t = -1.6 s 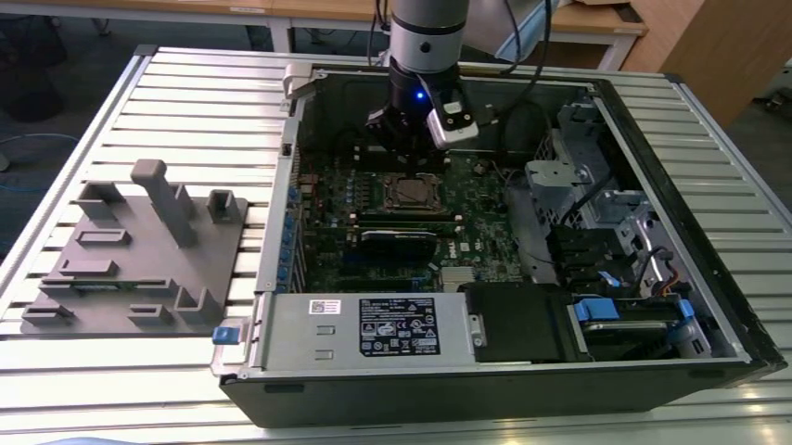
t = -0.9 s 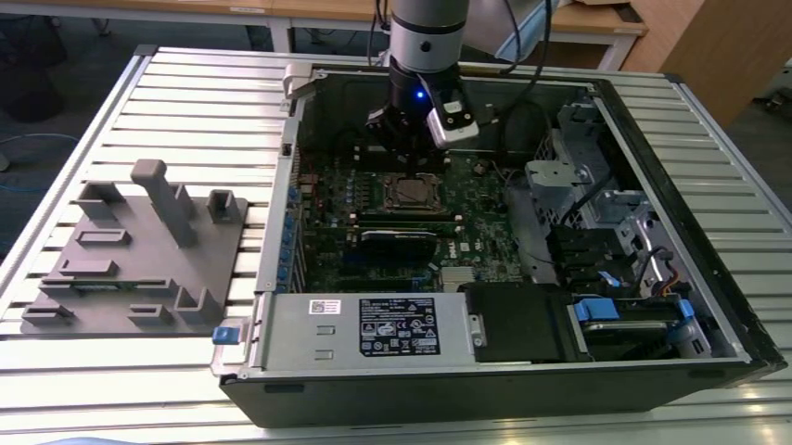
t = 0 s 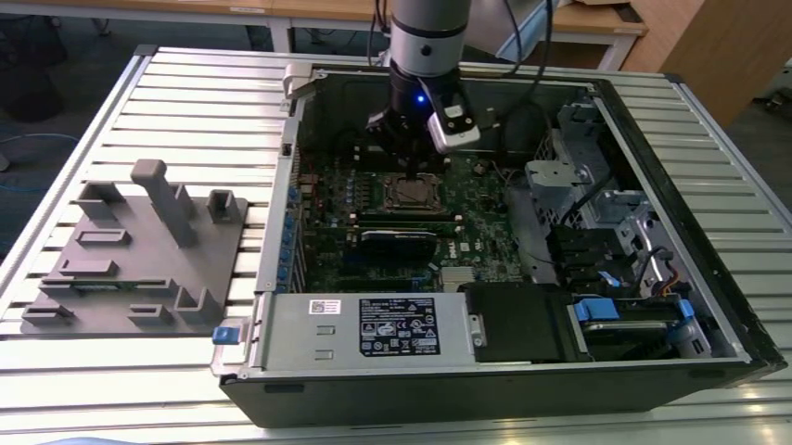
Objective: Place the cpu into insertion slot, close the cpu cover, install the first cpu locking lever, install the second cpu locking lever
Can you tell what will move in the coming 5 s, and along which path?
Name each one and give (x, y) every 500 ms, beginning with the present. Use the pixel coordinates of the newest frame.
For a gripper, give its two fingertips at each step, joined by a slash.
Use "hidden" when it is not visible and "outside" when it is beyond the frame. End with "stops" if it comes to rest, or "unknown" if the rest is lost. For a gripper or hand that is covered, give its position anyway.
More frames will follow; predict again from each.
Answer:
gripper: (413, 180)/(413, 180) (414, 183)/(414, 183) (414, 186)/(414, 186) (414, 189)/(414, 189) (415, 192)/(415, 192) (415, 194)/(415, 194) (415, 197)/(415, 197) stops

